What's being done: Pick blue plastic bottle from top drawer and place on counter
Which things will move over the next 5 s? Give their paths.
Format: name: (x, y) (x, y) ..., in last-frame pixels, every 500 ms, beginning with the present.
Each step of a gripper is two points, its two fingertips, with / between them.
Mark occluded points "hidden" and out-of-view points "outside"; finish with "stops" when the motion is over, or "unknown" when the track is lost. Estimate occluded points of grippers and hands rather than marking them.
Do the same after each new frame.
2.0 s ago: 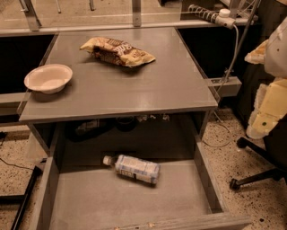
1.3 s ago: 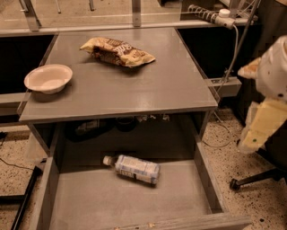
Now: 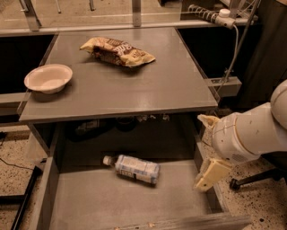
plastic bottle with blue label: (133, 168) (133, 168) (133, 168) (133, 168) (133, 168) (133, 168) (133, 168) (133, 168) (135, 167) (137, 165) (144, 151)
robot gripper with yellow fingers: (198, 117)/(197, 188) (187, 121)/(183, 187) (176, 125)/(169, 187) (165, 130)/(156, 188) (157, 138)/(148, 195) (152, 144)/(143, 199) (149, 146)/(140, 199) (145, 154)/(139, 189) (145, 157)/(140, 183) (147, 156)/(142, 180) (156, 142)/(151, 167)

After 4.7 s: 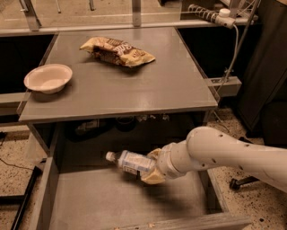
plastic bottle with blue label: (137, 164) (148, 145) (159, 125) (169, 102) (171, 88) (173, 78) (176, 66) (177, 61) (173, 65) (169, 68) (167, 71)
robot gripper with yellow fingers: (147, 156)/(142, 179) (160, 135)/(155, 161) (173, 114)/(168, 143) (183, 91)/(178, 120) (185, 76)/(181, 105) (187, 67)/(182, 96) (188, 58)/(182, 84) (188, 55)/(181, 77) (184, 60)/(176, 79) (180, 63)/(172, 81) (178, 66)/(170, 83)

